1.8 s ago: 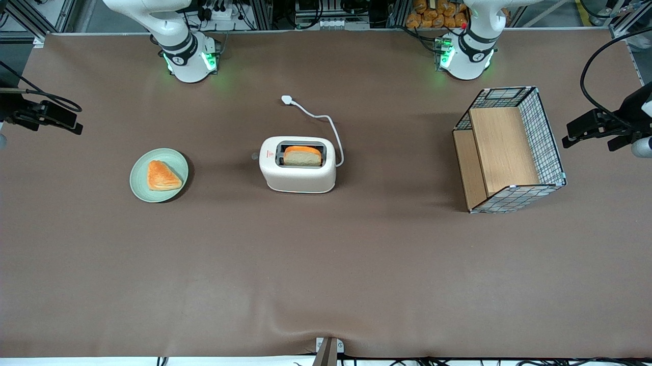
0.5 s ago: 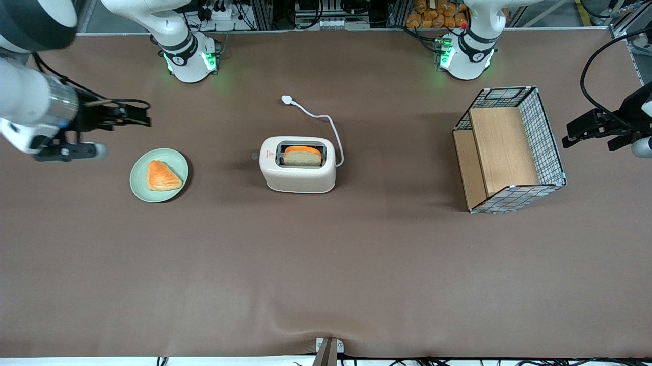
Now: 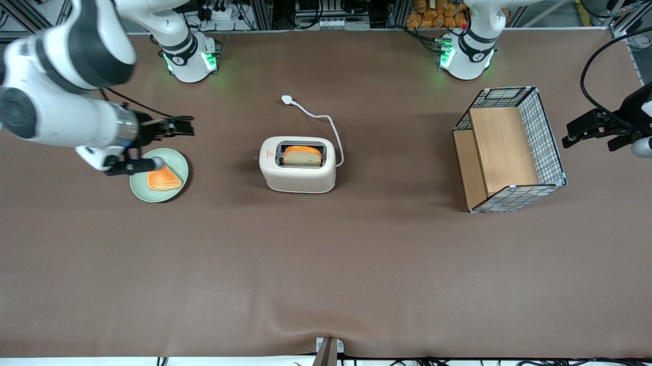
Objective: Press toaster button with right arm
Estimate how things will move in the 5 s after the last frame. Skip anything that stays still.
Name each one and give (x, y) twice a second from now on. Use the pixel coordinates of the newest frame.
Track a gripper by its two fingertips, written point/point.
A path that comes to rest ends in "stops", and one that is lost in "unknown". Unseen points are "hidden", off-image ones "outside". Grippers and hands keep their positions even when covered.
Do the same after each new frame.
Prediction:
gripper: (162, 136)/(193, 131) (203, 135)/(215, 133) (224, 140)/(224, 140) (241, 151)/(241, 150) (250, 156)/(250, 156) (251, 157)/(252, 157) (254, 158)/(254, 158) (255, 160)/(255, 160) stops

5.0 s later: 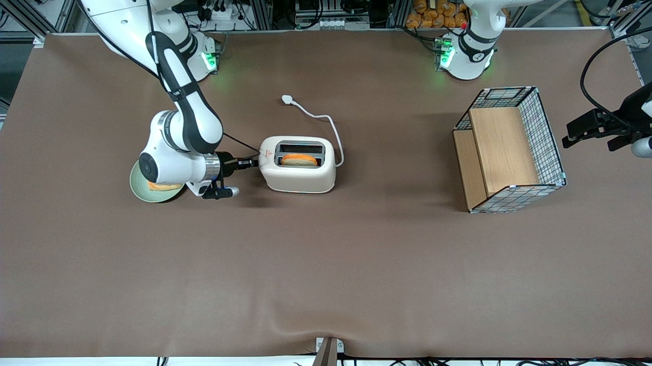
gripper: (257, 163)/(257, 163) (255, 160)/(256, 160) (233, 171)/(246, 168) (198, 177)/(222, 172) (194, 176)/(218, 170) (149, 184)/(180, 175) (93, 170)/(130, 163) (57, 149)/(95, 146) (43, 137)/(81, 135) (28, 113)/(67, 111) (25, 106)/(65, 107)

